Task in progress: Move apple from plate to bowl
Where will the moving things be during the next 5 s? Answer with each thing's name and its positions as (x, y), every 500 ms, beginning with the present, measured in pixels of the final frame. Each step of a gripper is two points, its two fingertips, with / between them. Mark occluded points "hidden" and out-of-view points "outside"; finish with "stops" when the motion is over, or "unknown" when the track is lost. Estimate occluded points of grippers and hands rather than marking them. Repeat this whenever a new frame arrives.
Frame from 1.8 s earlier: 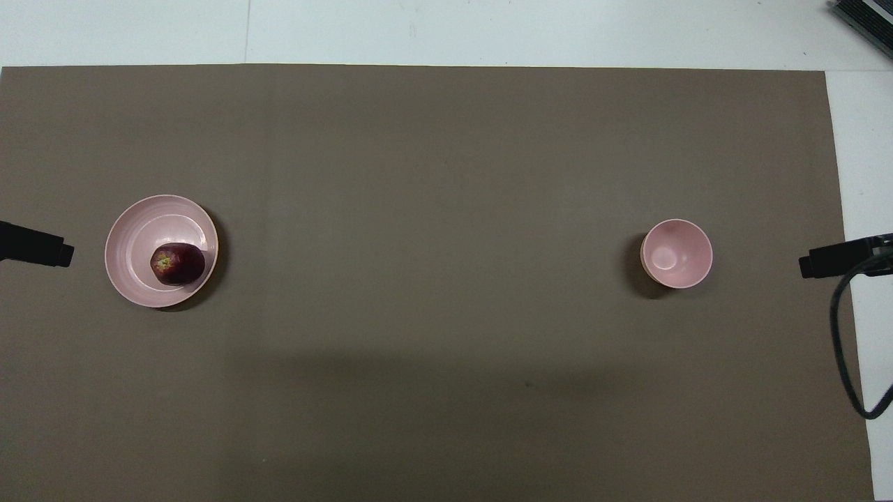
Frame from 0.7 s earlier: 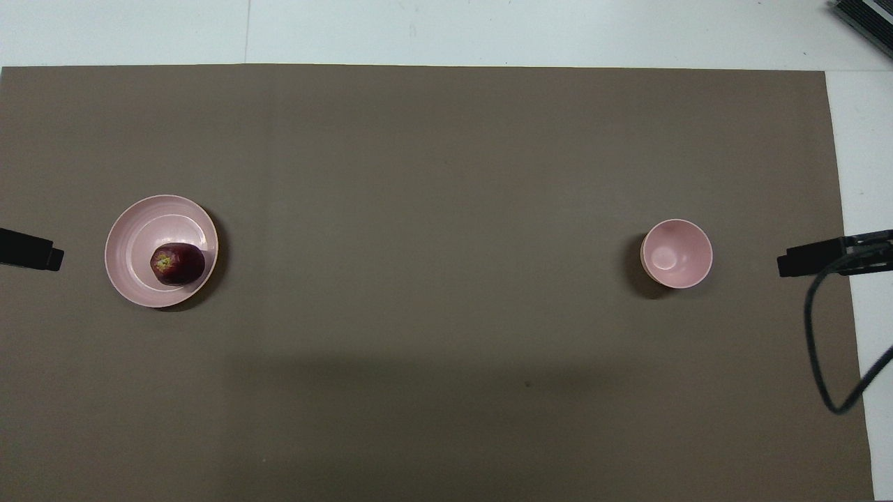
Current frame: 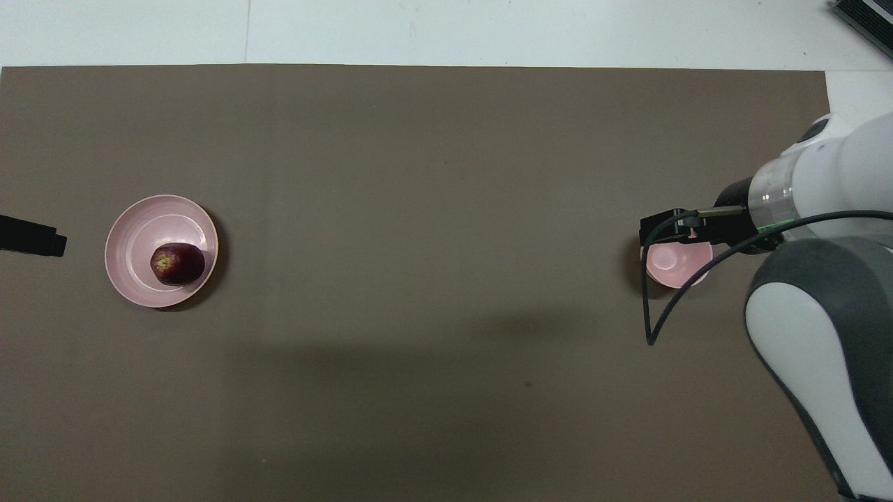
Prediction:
dark red apple: (177, 264) (177, 264) (177, 264) (179, 264) (181, 262) (178, 251) (233, 239) (303, 223) (328, 224) (348, 226) (362, 226)
robot's left gripper: (52, 245)/outside (132, 228)/(64, 219) (178, 236)/(121, 230) (202, 260)/(151, 254) (194, 258)/(160, 252) (172, 234)/(135, 227) (250, 235)/(216, 233) (311, 208)/(281, 211) (336, 214)/(307, 219) (339, 213)/(312, 220) (370, 211)/(343, 219)
robot's right gripper: (709, 236)/(645, 238) (639, 231)/(582, 225) (562, 232)/(511, 215) (537, 250)/(491, 229) (523, 261)/(476, 241) (495, 259)/(454, 226) (447, 251)/(427, 194) (405, 268)/(390, 207) (405, 263)/(393, 201) (393, 257)/(383, 196) (372, 250)/(363, 189)

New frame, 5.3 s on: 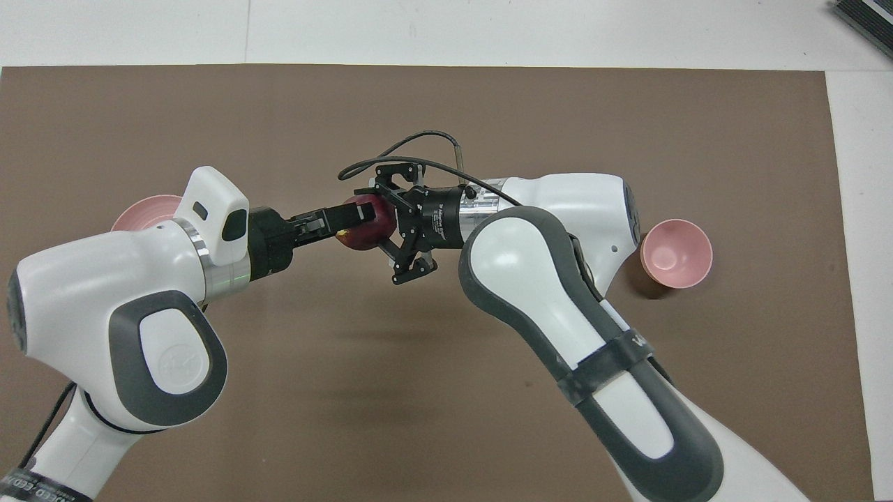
dark red apple: (366, 223) (367, 221) (388, 214) (436, 227) (521, 251) (637, 245) (672, 247) stops
robot's left gripper: (368, 208)/(341, 217) (369, 207)/(342, 217) (374, 202)/(332, 214) (351, 202)/(302, 206) (325, 219)/(268, 210) (271, 218)/(208, 203) (206, 218)/(134, 204) (135, 237)/(53, 228) (101, 242)/(17, 237) (90, 243)/(6, 232) (88, 245)/(4, 232)
robot's right gripper: (365, 246)/(358, 194) (365, 243)/(358, 195) (390, 234)/(380, 187) (443, 244)/(424, 201) (540, 257)/(505, 232) (673, 233)/(635, 229) (697, 240)/(661, 245) (689, 240)/(670, 243) (708, 226)/(674, 230) (780, 223)/(715, 219) (857, 244)/(778, 237)

